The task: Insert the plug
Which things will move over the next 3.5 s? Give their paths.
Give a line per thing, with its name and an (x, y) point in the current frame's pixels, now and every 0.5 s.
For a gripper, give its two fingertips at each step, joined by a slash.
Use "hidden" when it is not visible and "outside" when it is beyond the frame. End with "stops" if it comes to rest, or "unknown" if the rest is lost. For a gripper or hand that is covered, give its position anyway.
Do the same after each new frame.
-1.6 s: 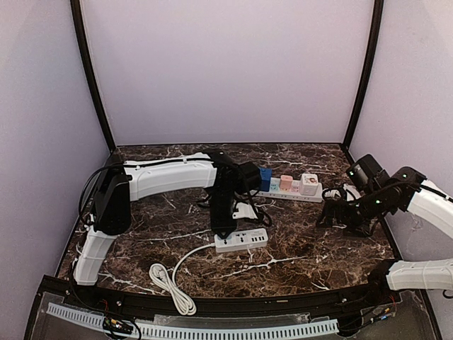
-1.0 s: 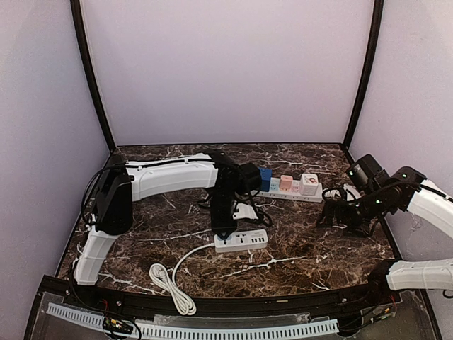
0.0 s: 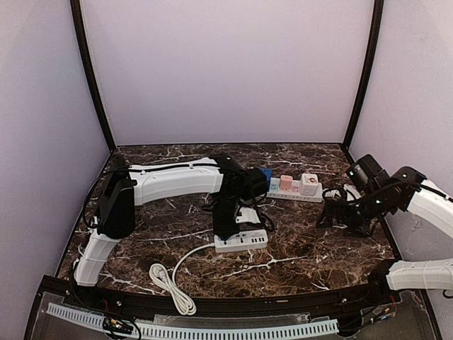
robot's left gripper: (223, 232)/(224, 238) (222, 220)/(225, 247) (227, 208)/(231, 235) (218, 165)/(229, 197) (163, 146)/(185, 175) (110, 158)/(138, 172) (102, 159)/(130, 162) (108, 160)/(135, 160)
robot's right gripper: (317, 225)/(343, 233) (318, 225)/(344, 233) (319, 223)/(344, 233) (318, 214)/(343, 224) (315, 185)/(339, 192) (312, 166)/(336, 170) (305, 157)/(329, 162) (310, 132)/(334, 147)

